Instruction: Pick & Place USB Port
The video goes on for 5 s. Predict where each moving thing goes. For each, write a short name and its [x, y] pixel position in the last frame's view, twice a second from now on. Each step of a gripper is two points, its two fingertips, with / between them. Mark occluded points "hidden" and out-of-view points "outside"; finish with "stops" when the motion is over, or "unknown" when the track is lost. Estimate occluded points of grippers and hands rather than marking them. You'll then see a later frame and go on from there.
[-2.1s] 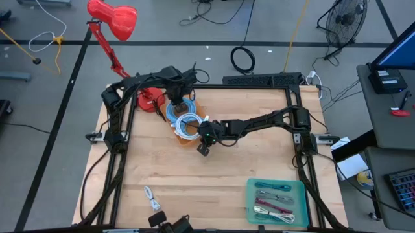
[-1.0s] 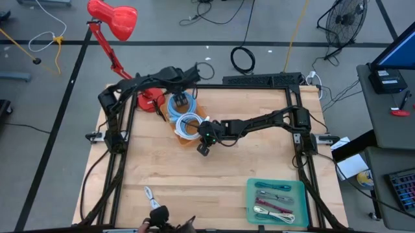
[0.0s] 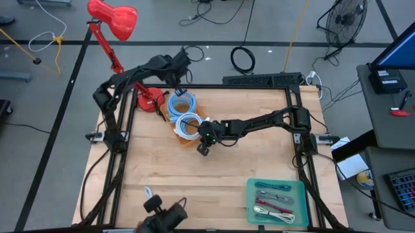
orange tray: [184, 120] [185, 120] [184, 119] [182, 116] [181, 114] [182, 114] [184, 114] [192, 111] [199, 108] stops
coiled blue cable: [182, 107] [182, 109] [182, 111] [180, 107] [179, 106] [179, 106] [180, 106] [189, 103] [198, 99] stops
coiled white cable: [189, 126] [189, 127] [189, 126] [187, 122] [186, 120] [186, 120] [188, 120] [193, 118] [199, 114] stops
robot's left gripper: [175, 83]/[175, 83] [180, 94]/[180, 94] [179, 100]/[179, 100] [172, 89]/[172, 89] [162, 93]/[162, 93] [153, 116]/[153, 116] [158, 117]/[158, 117] [169, 111]/[169, 111] [180, 100]/[180, 100] [171, 93]/[171, 93] [181, 124]/[181, 124]
robot's right gripper: [201, 139]/[201, 139] [201, 139]/[201, 139] [201, 138]/[201, 138] [201, 140]/[201, 140] [201, 140]/[201, 140] [203, 134]/[203, 134] [206, 127]/[206, 127] [209, 127]/[209, 127] [210, 130]/[210, 130] [212, 130]/[212, 130] [221, 126]/[221, 126]

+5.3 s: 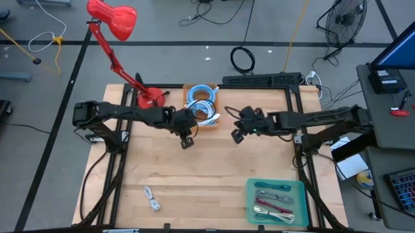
small white USB cable bundle: [152, 199] [152, 199] [152, 199] [152, 199] [152, 199] hidden hidden hidden hidden [228, 149] [244, 135]
robot's left gripper: [192, 133]/[192, 133] [196, 135]/[196, 135] [197, 125]/[197, 125] [201, 138]/[201, 138] [171, 160]/[172, 161] [148, 199]/[155, 199] [148, 204]/[158, 204] [151, 203]/[161, 203] [175, 195]/[175, 195] [229, 161]/[229, 161] [244, 142]/[244, 142]
robot's right gripper: [234, 123]/[234, 123] [238, 125]/[238, 125] [236, 126]/[236, 126] [236, 127]/[236, 127] [244, 139]/[244, 139] [259, 133]/[259, 133] [264, 134]/[264, 134] [262, 140]/[262, 140] [264, 142]/[264, 142] [266, 142]/[266, 142] [259, 140]/[259, 139]

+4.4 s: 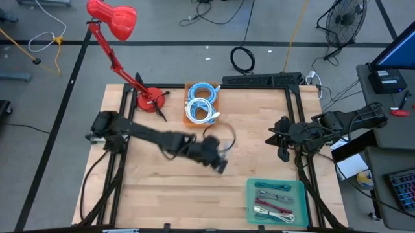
small white USB cable bundle: [224, 153] [244, 134] [247, 139] [249, 140] [250, 136] [251, 139] [250, 144] [266, 165] [271, 187] hidden [278, 206]
robot's left gripper: [222, 168]/[222, 168] [243, 144]/[244, 144] [250, 142]/[250, 143] [249, 152]/[250, 152] [252, 142]/[252, 142] [252, 146]/[252, 146] [252, 149]/[252, 150] [211, 154]/[215, 161] [201, 143]/[205, 150] [196, 152]/[199, 160] [197, 155]/[200, 163]
robot's right gripper: [266, 142]/[266, 142] [259, 140]/[259, 140] [254, 145]/[252, 138] [252, 142]/[251, 135] [249, 145]/[248, 138] [249, 142]/[248, 137] [249, 141]/[249, 140] [263, 161]/[263, 161] [274, 188]/[274, 187] [271, 196]/[271, 196] [279, 205]/[279, 204]

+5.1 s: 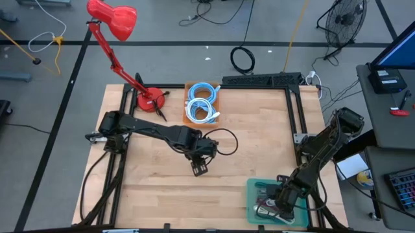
robot's left gripper: [197, 155]/[200, 163] [200, 154]/[202, 162] [203, 145]/[206, 152] [198, 119]/[203, 126] [197, 113]/[203, 118] [197, 110]/[203, 115] [197, 109]/[203, 113] [197, 110]/[203, 114] [199, 121]/[200, 123] [181, 123]/[181, 123] [167, 119]/[167, 119]
robot's right gripper: [279, 205]/[279, 204] [277, 209]/[276, 204] [262, 189]/[262, 184] [252, 150]/[252, 150] [248, 143]/[248, 143] [257, 138]/[257, 138] [263, 137]/[263, 137] [258, 137]/[258, 137] stops

